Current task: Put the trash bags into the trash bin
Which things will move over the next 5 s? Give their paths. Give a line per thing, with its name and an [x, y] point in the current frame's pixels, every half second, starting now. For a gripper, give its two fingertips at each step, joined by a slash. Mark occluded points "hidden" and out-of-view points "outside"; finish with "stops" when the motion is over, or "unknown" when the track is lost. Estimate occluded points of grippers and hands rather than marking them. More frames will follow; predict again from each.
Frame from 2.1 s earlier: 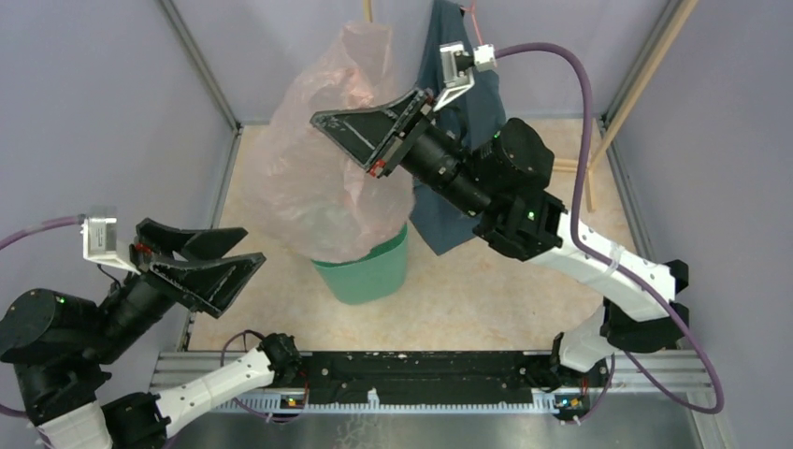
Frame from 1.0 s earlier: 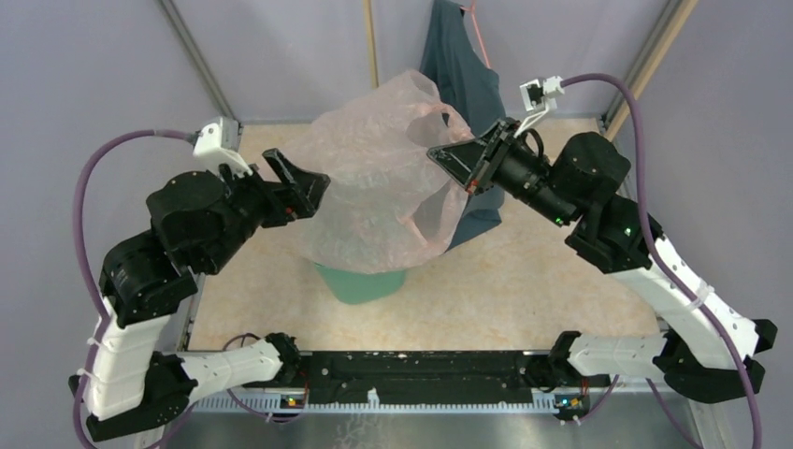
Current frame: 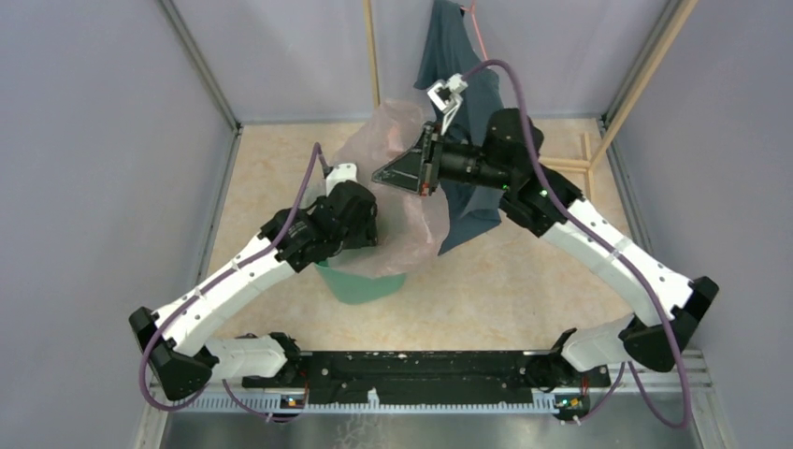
pink translucent trash bag: [382, 201] [385, 205] [386, 215] [384, 218] [380, 224] [369, 226] [364, 213] [365, 209] [365, 207] [359, 213] [358, 220]
robot's left gripper: [347, 232]/[371, 230] [323, 224]/[359, 221] [317, 176]/[358, 169] [331, 114]/[378, 108] [382, 159]/[405, 162] [330, 200]/[353, 200] [257, 197]/[300, 187] [314, 229]/[342, 241] [358, 233]/[375, 241] [334, 239]/[336, 238] [295, 234]/[329, 232]
robot's right gripper: [372, 176]/[372, 176] [363, 196]/[363, 196] [362, 240]/[362, 240] [373, 258]/[373, 258] [367, 253]/[367, 253] [332, 194]/[332, 194] [338, 168]/[338, 168] [340, 163]/[340, 163] [334, 161]/[334, 161] [332, 171]/[333, 171] [352, 197]/[352, 197]

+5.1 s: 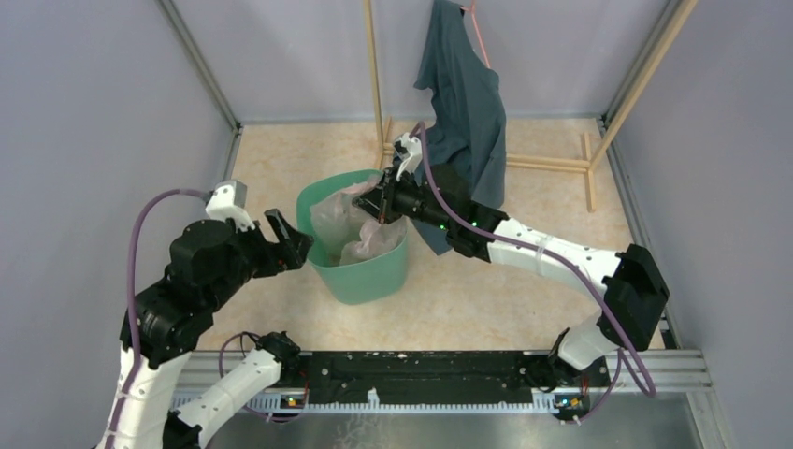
pink translucent trash bag: [358, 222] [388, 217] [404, 221] [417, 228] [418, 226] [418, 226] [420, 226] [419, 224] [415, 216] [413, 216] [408, 209]
green trash bin: [356, 237] [388, 229] [404, 232] [416, 238] [416, 238] [416, 238] [416, 238] [416, 238] [415, 238] [409, 235] [402, 232]
robot's left gripper: [277, 243]/[312, 237] [336, 252]/[351, 248] [333, 240]/[362, 236] [364, 196]/[383, 186] [387, 182]/[395, 173] [393, 182]/[393, 182] [387, 195]/[387, 195] [368, 178]/[368, 178] [325, 168]/[325, 168] [332, 185]/[332, 185] [316, 157]/[330, 156]
robot's right gripper: [354, 200]/[354, 200] [366, 200]/[366, 200] [380, 199]/[380, 199] [385, 202]/[385, 202] [386, 204]/[386, 204] [391, 223]/[413, 208] [406, 212]/[425, 209] [413, 227]/[413, 227] [478, 229]/[479, 229] [468, 222]/[468, 222] [460, 215]/[460, 215]

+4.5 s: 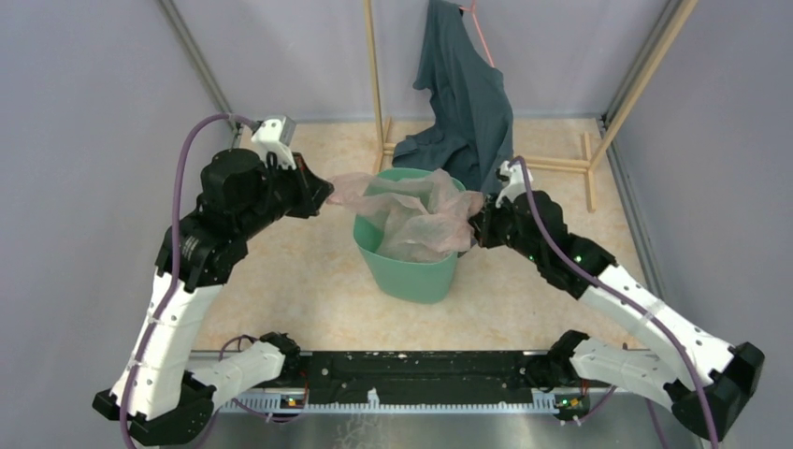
robot's left gripper: [331, 185]/[331, 185] [315, 157]/[332, 155] [320, 201]/[351, 193] [355, 192]/[378, 182] [336, 191]/[336, 191] [283, 195]/[283, 195] [294, 195]/[322, 192] [329, 222]/[353, 202] [347, 201]/[360, 182] [342, 189]/[347, 183] [327, 196]/[327, 196]
robot's right gripper: [466, 221]/[466, 221] [459, 215]/[459, 215] [443, 225]/[443, 225] [443, 224]/[443, 224] [460, 224]/[460, 224] [482, 223]/[482, 223] [452, 229]/[452, 229] [448, 235]/[448, 235] [451, 234]/[451, 234] stops

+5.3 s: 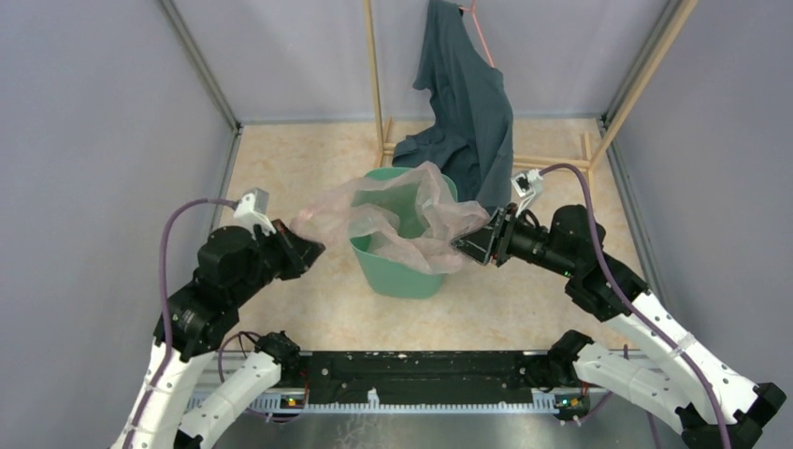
robot's left gripper: [323, 245]/[323, 245] [334, 258]/[334, 258] [333, 259]/[333, 259] [329, 265]/[329, 265] [322, 262]/[322, 262] [319, 272]/[319, 272] [329, 257]/[331, 256] [278, 249]/[314, 247] [309, 225]/[345, 233] stops
robot's right gripper: [450, 240]/[458, 237] [446, 263]/[464, 263] [449, 267]/[455, 268] [447, 257]/[457, 258] [457, 258]/[457, 258] [470, 269]/[470, 269] [468, 261]/[477, 259] [494, 248]/[522, 233] [456, 232]/[481, 214] [466, 199]/[470, 197] [455, 202]/[469, 195]

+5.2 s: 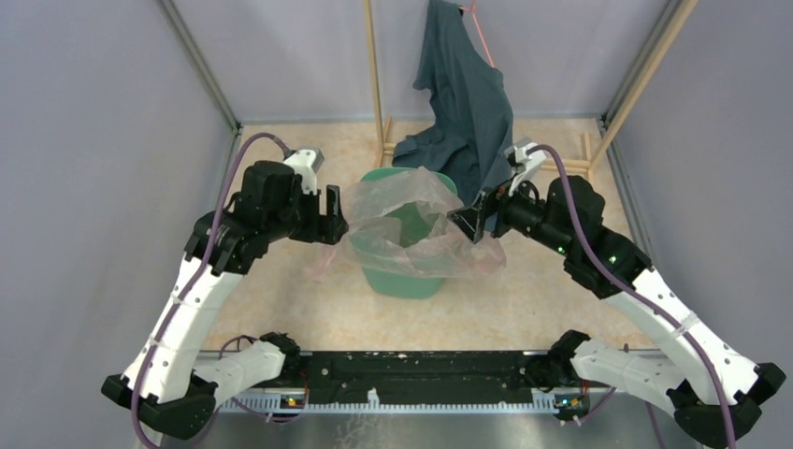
robot's left gripper: [314, 221]/[346, 227] [317, 212]/[339, 215] [336, 196]/[336, 196] [339, 173]/[339, 173] [351, 179]/[351, 179] [340, 192]/[340, 192] [297, 223]/[331, 218] [327, 259]/[334, 258] [348, 278]/[348, 278] [348, 291]/[348, 291] [347, 295]/[347, 295]
robot's right gripper: [449, 212]/[475, 195] [451, 201]/[456, 199] [457, 184]/[457, 184] [462, 179]/[462, 179] [462, 191]/[462, 191] [458, 201]/[460, 201] [486, 206]/[507, 201] [478, 236]/[483, 235] [464, 249]/[464, 249] [460, 261]/[461, 261] [462, 265]/[465, 264]

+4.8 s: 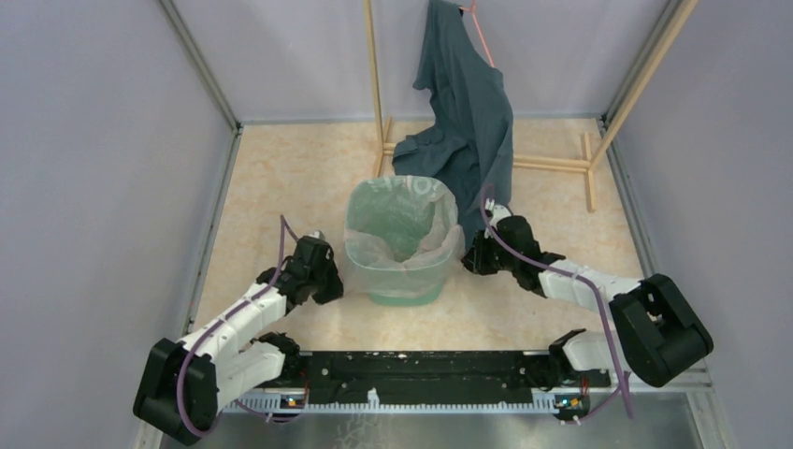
robot's left gripper: [347, 293]/[347, 293] [343, 291]/[344, 291] [342, 286]/[342, 286] [340, 286]/[341, 286] [340, 288]/[341, 288] [340, 287]/[341, 287] [340, 287]/[341, 287] [341, 287]/[341, 287] [326, 291]/[339, 281] [301, 294]/[324, 268] [250, 255]/[273, 235]
robot's right gripper: [461, 262]/[464, 262] [468, 251]/[486, 250] [428, 201]/[451, 186] [424, 243]/[432, 236] [408, 241]/[418, 233] [379, 255]/[390, 247] [395, 250]/[414, 236] [373, 255]/[392, 242] [370, 228]/[399, 206] [435, 197]/[473, 177] [459, 267]/[492, 251]

